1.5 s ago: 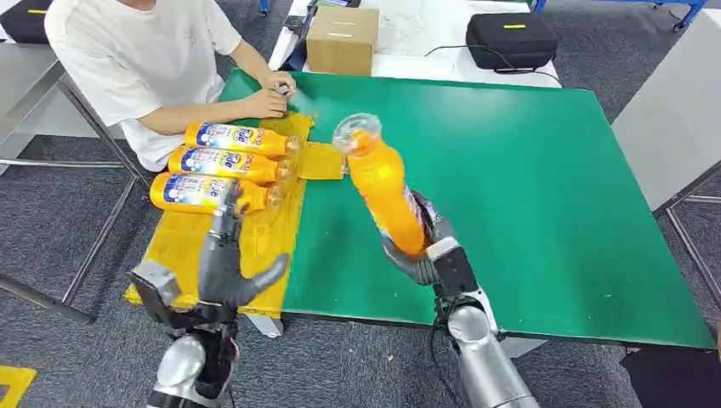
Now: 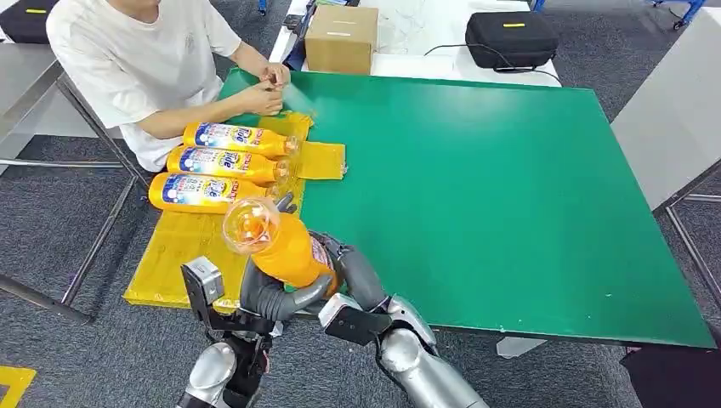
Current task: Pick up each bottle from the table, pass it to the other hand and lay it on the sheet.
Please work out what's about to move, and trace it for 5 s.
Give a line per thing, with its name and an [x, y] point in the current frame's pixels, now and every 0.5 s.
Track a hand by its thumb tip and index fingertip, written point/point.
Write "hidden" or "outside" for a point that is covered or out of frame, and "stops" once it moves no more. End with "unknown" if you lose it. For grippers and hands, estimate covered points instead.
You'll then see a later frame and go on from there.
orange detergent bottle: [285, 250] [272, 247] [265, 228] [251, 197] [265, 200] [260, 231] [259, 240] [262, 242] stops
left robot hand: [330, 278]/[292, 195] [319, 274]/[299, 210] [307, 255]/[265, 210] [284, 222]/[216, 195] [286, 228]/[236, 189] [273, 249]/[264, 210] [267, 258]/[277, 215] [263, 268]/[278, 209] [289, 247]/[281, 173] [274, 203]/[219, 123] [279, 192]/[212, 120]
right robot hand: [321, 295]/[308, 233] [307, 305]/[300, 222] [325, 298]/[331, 211] [366, 282]/[368, 188] [382, 276]/[388, 188] [384, 272]/[381, 187] [387, 263]/[378, 179] [391, 256]/[381, 173] [397, 256]/[396, 172] [369, 256]/[424, 175] [378, 248]/[449, 179]
right hand of person in white shirt: [270, 79]/[279, 85] [273, 79]/[282, 86] [275, 84]/[285, 90] [274, 85]/[284, 90] [273, 85]/[283, 90] [274, 85]/[284, 90] [274, 88]/[284, 94] [275, 88]/[285, 94] [275, 86]/[285, 92] [275, 87]/[283, 93] [275, 95]/[283, 98]
right hand of second person: outside outside outside outside outside outside outside outside outside [714, 319]/[697, 308] [701, 308]/[680, 294]

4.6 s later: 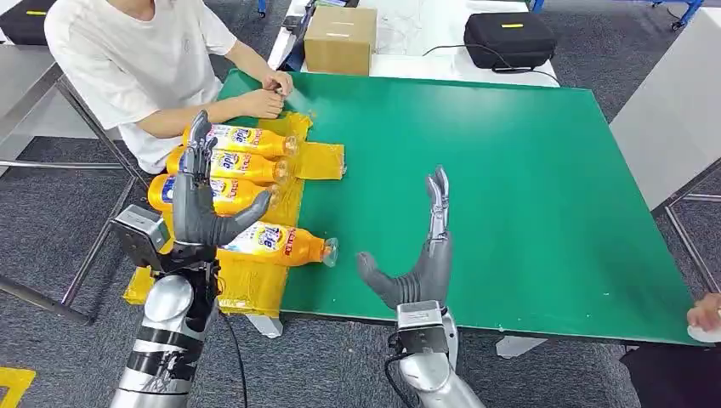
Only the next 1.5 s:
left robot hand: [269, 194]/[204, 113] [282, 192]/[214, 121] [294, 190]/[224, 130] [302, 189]/[230, 135]
right robot hand: [362, 256]/[430, 176] [382, 245]/[454, 180] [401, 235]/[478, 184] [413, 229]/[492, 186]
left hand of person in white shirt: [276, 92]/[284, 99] [273, 72]/[286, 78] [269, 53]/[287, 58] [267, 41]/[288, 45]
right hand of person in white shirt: [275, 88]/[283, 94] [275, 96]/[283, 100] [275, 104]/[284, 106] [275, 109]/[284, 109]
right hand of second person: [714, 319]/[697, 308] [698, 305]/[676, 290] [681, 290]/[655, 273] [671, 282]/[642, 263]

